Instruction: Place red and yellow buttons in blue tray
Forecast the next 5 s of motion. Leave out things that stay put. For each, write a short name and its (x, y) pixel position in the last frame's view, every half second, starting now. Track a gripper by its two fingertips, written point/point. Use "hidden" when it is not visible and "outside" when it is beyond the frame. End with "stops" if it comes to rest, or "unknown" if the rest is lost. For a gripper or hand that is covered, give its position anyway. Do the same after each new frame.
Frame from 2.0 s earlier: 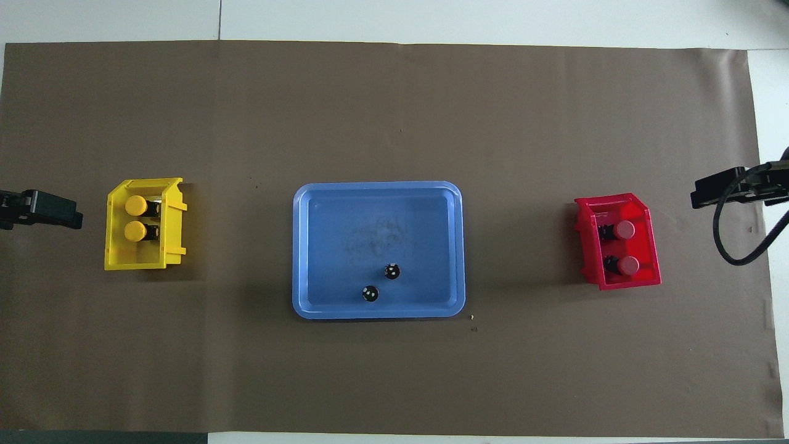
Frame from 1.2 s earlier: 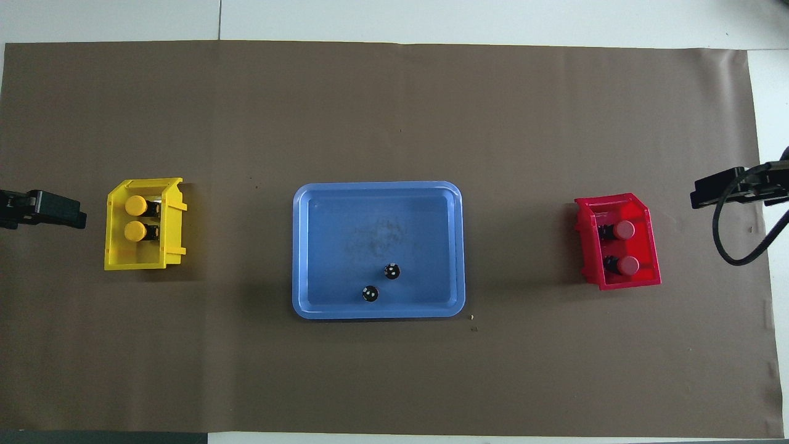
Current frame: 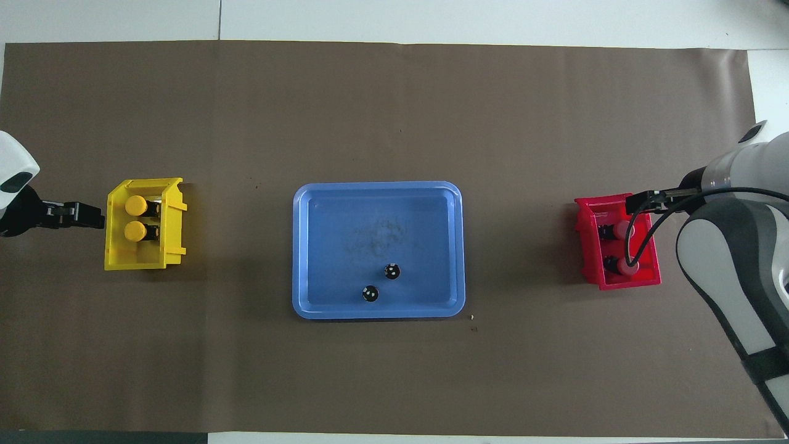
yellow push button: (141, 231) (141, 231) (141, 231) (141, 231) (141, 231) (141, 231) (141, 231) (136, 239) (175, 228) (221, 214) (277, 208)
red push button: (618, 231) (618, 231) (618, 231) (618, 231) (618, 229) (631, 213) hidden hidden hidden hidden hidden
robot's left gripper: (98, 221)/(54, 222) (129, 224)/(90, 229) (144, 217)/(107, 222) (147, 222)/(111, 227) (151, 226)/(115, 231) (152, 228)/(117, 233) (149, 230)/(123, 233) (143, 236)/(122, 239) (94, 228)/(69, 231) (212, 210)/(186, 214) (284, 199)/(261, 202)
robot's right gripper: (675, 206)/(629, 208) (648, 217)/(614, 219) (639, 220)/(611, 222) (634, 223)/(606, 226) (629, 224)/(609, 227) (648, 204)/(627, 208) (558, 165)/(534, 169) (420, 191)/(398, 192) (398, 205)/(377, 206) (401, 219)/(380, 220) (458, 190)/(418, 188)

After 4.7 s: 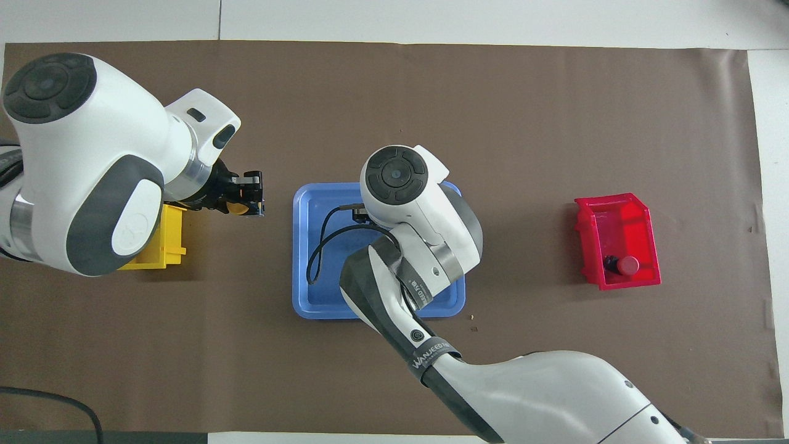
yellow push button: (243, 207) (308, 208) (347, 213) (355, 217) (356, 224) stops
robot's left gripper: (252, 202)/(228, 205) (316, 204)/(294, 207) (353, 208)/(333, 210) (360, 211)/(340, 214) (366, 222)/(346, 223) (364, 225)/(342, 225) (356, 219)/(322, 220) (223, 192)/(183, 196) (144, 186)/(107, 192) (141, 199)/(111, 204) (140, 201)/(110, 205)
robot's right gripper: (411, 216)/(379, 217) (542, 172)/(499, 171) (629, 209)/(589, 213) (643, 240)/(607, 246) (646, 254)/(614, 262) (640, 260)/(611, 267) (639, 265)/(617, 271) (639, 259)/(621, 264) (603, 213)/(580, 217) (490, 204)/(468, 206) (456, 215)/(435, 217)

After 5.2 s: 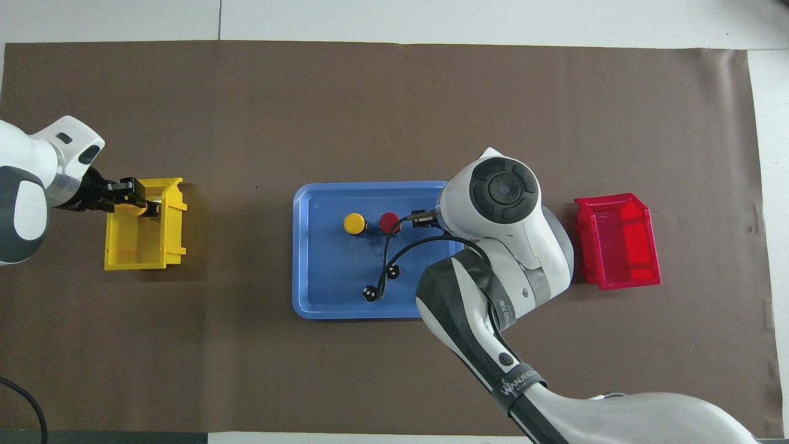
yellow push button: (142, 206) (142, 206) (138, 206) (148, 204) (241, 199) (293, 204) (323, 214) stops
robot's left gripper: (140, 201)/(111, 206) (146, 203)/(117, 208) (145, 205)/(125, 208) (123, 197)/(97, 200) (248, 192)/(223, 196) (315, 200)/(293, 202) (330, 209)/(309, 210) (335, 212)/(312, 214) (309, 208)/(279, 211) (183, 193)/(139, 201) (136, 194)/(73, 202)
robot's right gripper: (455, 218)/(435, 220) (449, 222)/(429, 224) (452, 220)/(421, 224) (514, 182)/(470, 183) (700, 176)/(636, 168) (779, 198)/(712, 187) outside/(739, 200) outside/(741, 201) outside/(735, 200) stops

